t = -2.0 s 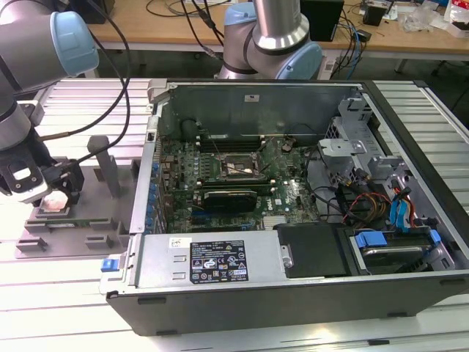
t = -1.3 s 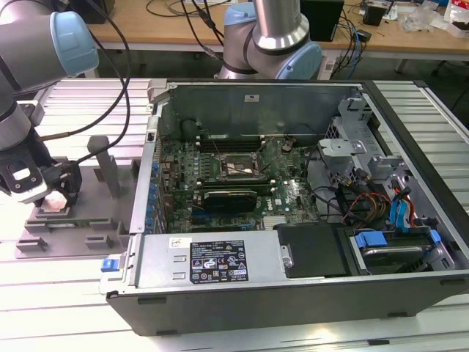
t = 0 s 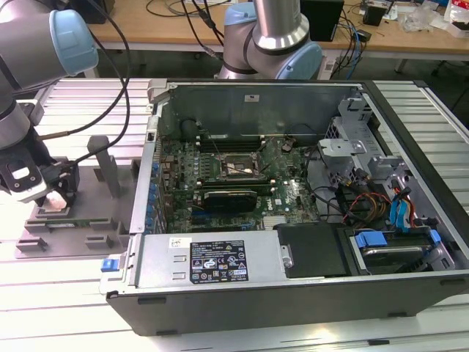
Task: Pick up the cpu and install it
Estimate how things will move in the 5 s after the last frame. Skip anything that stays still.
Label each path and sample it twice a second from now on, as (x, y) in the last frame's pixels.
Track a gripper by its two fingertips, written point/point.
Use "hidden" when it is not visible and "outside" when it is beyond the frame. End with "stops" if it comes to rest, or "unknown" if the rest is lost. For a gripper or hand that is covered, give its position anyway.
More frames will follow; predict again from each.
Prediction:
silver square CPU: (55, 202) (55, 201) (54, 200) (53, 199) (48, 190) (42, 181) (35, 172) (29, 166) (26, 161) (22, 156) (18, 150)
gripper: (74, 204)/(49, 205) (74, 204)/(50, 205) (73, 203)/(49, 204) (73, 202)/(48, 203) (70, 197)/(45, 198) (65, 188)/(39, 189) (58, 177)/(31, 178) (54, 171)/(27, 172) (51, 165)/(22, 166) (47, 160)/(18, 161) (44, 154)/(14, 155)

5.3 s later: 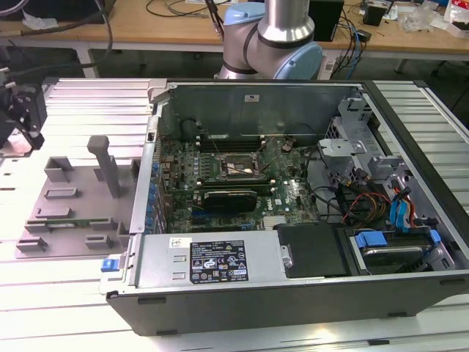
silver square CPU: (16, 147) (7, 132) (2, 122) (1, 114) (1, 108) (5, 107) (8, 107) (14, 106) (21, 106) (29, 106) (36, 106)
gripper: (41, 150)/(11, 151) (34, 139)/(2, 140) (28, 130)/outside (21, 119)/outside (19, 115)/outside (23, 115)/outside (34, 114)/(0, 115) (42, 114)/(8, 115) (49, 114)/(15, 115) (57, 114)/(24, 115) (65, 114)/(31, 115)

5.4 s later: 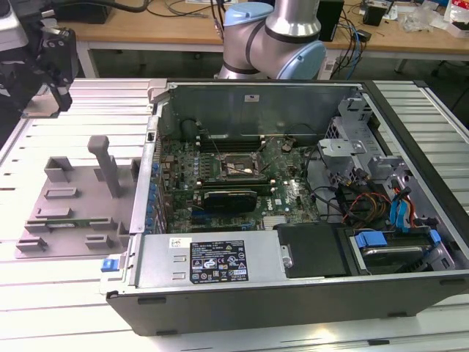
silver square CPU: (42, 106) (49, 106) (57, 106) (67, 106) (78, 106) (92, 106) (107, 106) (119, 106) (130, 106) (142, 106) (156, 106)
gripper: (69, 114)/(35, 115) (75, 114)/(42, 115) (82, 114)/(49, 115) (90, 114)/(57, 114) (103, 113)/(70, 114) (117, 113)/(84, 114) (126, 113)/(94, 114) (141, 113)/(109, 114) (151, 113)/(119, 114) (163, 113)/(131, 113) (176, 112)/(145, 113)

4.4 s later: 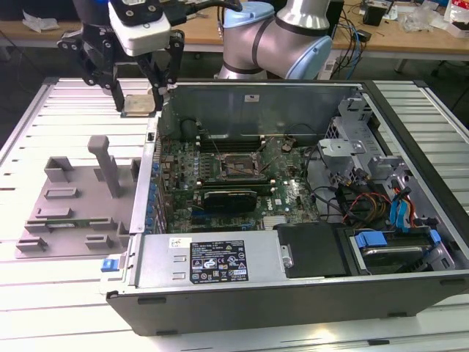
silver square CPU: (139, 106) (153, 106) (164, 105) (174, 105) (186, 105) (197, 105) (208, 105) (214, 108) (220, 111) (225, 115) (231, 120)
gripper: (161, 113)/(129, 113) (173, 112)/(141, 113) (184, 112)/(153, 113) (193, 112)/(162, 113) (210, 112)/(179, 113) (221, 112)/(190, 112) (227, 112)/(197, 113) (235, 113)/(205, 114) (236, 116)/(206, 117) (239, 122)/(211, 123) (247, 127)/(219, 128)

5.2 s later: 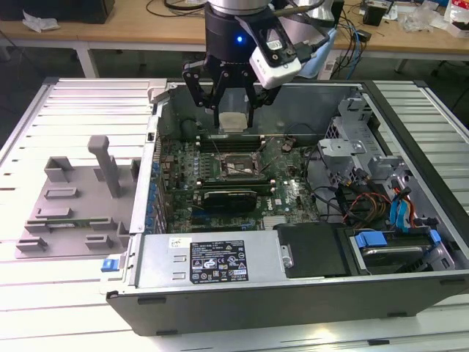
silver square CPU: (233, 122) (232, 122) (233, 123) (235, 125) (237, 128) (237, 132) stops
gripper: (247, 127)/(219, 128) (245, 125)/(219, 126) (245, 127)/(219, 128) (247, 128)/(221, 129) (250, 131)/(225, 132) (249, 136)/(225, 137) stops

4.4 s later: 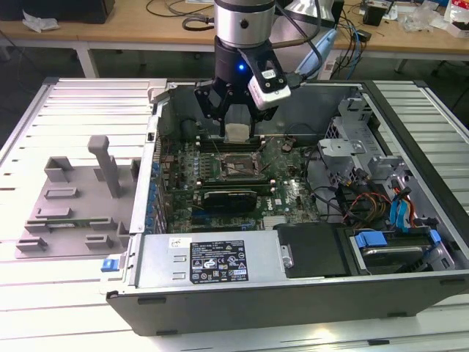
gripper: (249, 137)/(225, 136) (250, 139)/(225, 136) (249, 142)/(227, 135) (249, 143)/(228, 134) (248, 145)/(229, 134) (247, 146)/(230, 134) (245, 148)/(231, 134) (243, 149)/(233, 134) (241, 151)/(235, 134) (239, 152)/(236, 135) (242, 153)/(239, 136)

